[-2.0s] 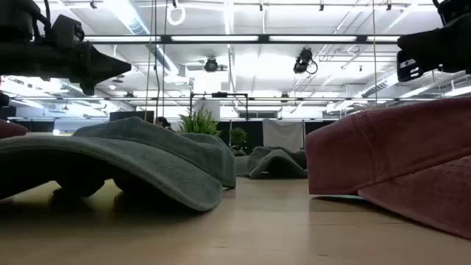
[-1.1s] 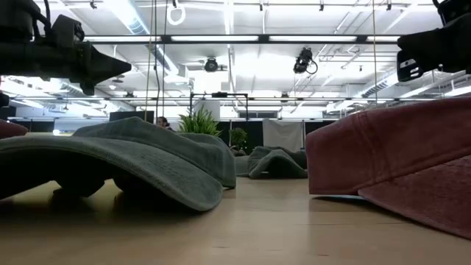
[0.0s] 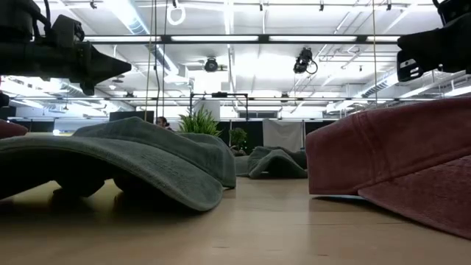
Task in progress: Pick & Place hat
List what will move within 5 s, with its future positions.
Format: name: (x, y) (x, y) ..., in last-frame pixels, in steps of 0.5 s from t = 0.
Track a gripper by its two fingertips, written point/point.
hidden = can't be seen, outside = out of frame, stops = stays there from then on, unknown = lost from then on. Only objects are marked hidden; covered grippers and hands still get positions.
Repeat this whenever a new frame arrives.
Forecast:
robot's left gripper: (131, 69)/(131, 69) (131, 69)/(131, 69) (131, 69)/(131, 69) (131, 69)/(131, 69) (131, 69)/(131, 69) (131, 69)/(131, 69) (131, 69)/(131, 69) (131, 69)/(131, 69) (131, 69)/(131, 69) (131, 68)/(131, 68) (129, 48)/(129, 48)

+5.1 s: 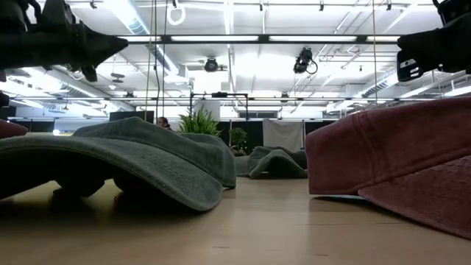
green visor hat: hidden hidden hidden hidden hidden hidden hidden hidden hidden (349, 87) (358, 135)
robot's left gripper: (128, 44)/(128, 44) (124, 20)/(121, 13) (130, 21)/(129, 14) (134, 24)/(133, 16) (161, 31)/(161, 24) (171, 35)/(171, 30) (171, 38)/(171, 33) stops
robot's right gripper: (398, 44)/(397, 44) (398, 44)/(397, 44) (382, 34)/(381, 34) (374, 26)/(371, 30) (355, 26)/(351, 34) (425, 126)/(419, 130) (468, 144)/(459, 147) (446, 155)/(445, 155) (357, 77)/(357, 77) (358, 72)/(359, 72) (364, 119)/(364, 119)

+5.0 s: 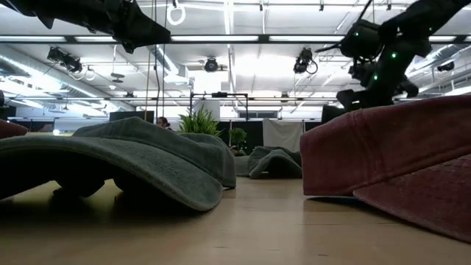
green visor hat: (274, 163) (274, 163) (274, 163) (274, 163) (274, 163) (274, 163) (274, 163) (274, 150) (273, 134) (273, 118) (315, 80)
robot's left gripper: (170, 39)/(170, 35) (170, 40)/(170, 35) (170, 39)/(170, 35) (170, 40)/(170, 35) (170, 40)/(170, 36) (169, 43)/(169, 38) (169, 45)/(169, 40) (169, 45)/(169, 40) (168, 46)/(168, 41) stops
robot's right gripper: (364, 119)/(364, 119) (373, 133)/(376, 133) (358, 128)/(366, 126) (376, 139)/(377, 139) (382, 153)/(382, 153) (323, 116)/(323, 116) (288, 104)/(289, 106) (292, 163)/(293, 159) (289, 166)/(289, 166) (270, 109)/(271, 109) (314, 52)/(315, 52)

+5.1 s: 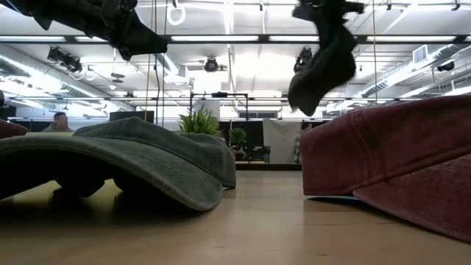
green visor hat: (323, 72) (370, 105) hidden (350, 141) (336, 124) (336, 137) (335, 125) (346, 135) hidden hidden hidden
robot's right gripper: (323, 51)/(324, 51) (385, 82)/(385, 82) (358, 117)/(359, 117) (349, 103)/(350, 103) (348, 90)/(349, 90) (345, 109)/(346, 109) (344, 92)/(344, 92) (357, 102)/(357, 102) (348, 123)/(349, 123) (341, 117)/(349, 115) (352, 115)/(354, 114)

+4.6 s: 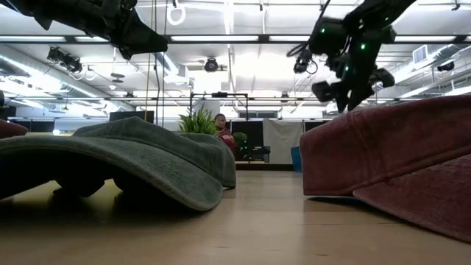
green visor hat: (118, 162) (118, 162) (118, 162) (118, 162) (118, 162) (118, 162) (118, 162) (117, 162) (163, 143) (246, 108) (255, 106)
robot's left gripper: (167, 49)/(167, 44) (167, 49)/(168, 44) (167, 49)/(168, 44) (167, 49)/(168, 44) (167, 49)/(168, 44) (162, 32)/(157, 20) (105, 63)/(82, 47) (94, 155)/(72, 150) (145, 134)/(144, 134) (232, 70)/(232, 70) (237, 77)/(237, 77)
robot's right gripper: (341, 111)/(349, 109) (362, 117)/(363, 117) (350, 138)/(350, 138) (347, 143)/(347, 143) (346, 134)/(346, 134) (328, 115)/(329, 115) (297, 103)/(301, 104) (293, 99)/(297, 100) (271, 77)/(272, 81) (255, 31)/(253, 38) (249, 83)/(248, 91)

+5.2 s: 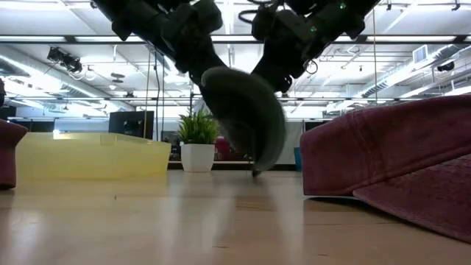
green visor hat: (246, 116) (262, 134) (291, 135) (324, 132) (348, 127) (343, 120) (343, 140) (345, 143) (347, 142) (347, 141) hidden
robot's left gripper: (238, 81)/(238, 81) (241, 78)/(241, 77) (237, 87)/(238, 86) (233, 93)/(234, 93) (231, 97)/(232, 96) (230, 98)/(232, 97) (230, 98)/(232, 97) (229, 99)/(231, 98) (224, 105)/(226, 104) (224, 106)/(225, 105) (227, 102)/(228, 101)
robot's right gripper: (246, 92)/(246, 99) (254, 110)/(254, 110) (299, 85)/(299, 85) (351, 79)/(351, 79) (351, 113)/(351, 113) (353, 98)/(353, 98) (359, 137)/(359, 137) (356, 140)/(351, 136) (356, 132)/(351, 126) (351, 113)/(351, 108) (345, 144)/(345, 144)

